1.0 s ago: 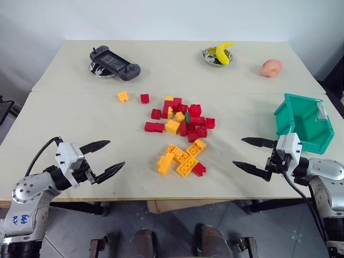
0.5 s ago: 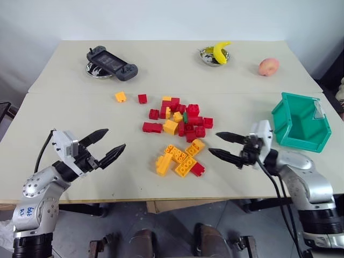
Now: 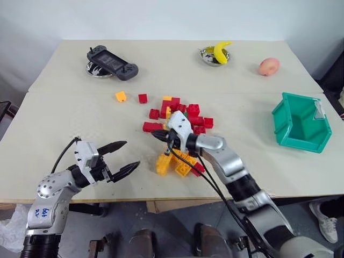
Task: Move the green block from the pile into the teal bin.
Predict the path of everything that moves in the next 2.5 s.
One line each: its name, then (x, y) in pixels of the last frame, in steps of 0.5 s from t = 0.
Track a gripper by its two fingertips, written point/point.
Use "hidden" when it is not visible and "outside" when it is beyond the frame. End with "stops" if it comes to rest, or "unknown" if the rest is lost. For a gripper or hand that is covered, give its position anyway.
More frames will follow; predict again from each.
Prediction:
stepped red block: (193, 111) (208, 105) (197, 107) (203, 109) hidden hidden
yellow square block: (170, 127) (173, 119) (166, 119) stops
left gripper: (127, 142)/(140, 162) (130, 135)/(144, 154) (131, 133)/(146, 150) (126, 137)/(141, 154) (128, 137)/(142, 156) (129, 137)/(144, 155)
right gripper: (151, 132)/(152, 134) (205, 100)/(206, 109) (184, 121)/(185, 123) (221, 132)/(219, 136) (194, 113)/(184, 127) (187, 111)/(178, 122)

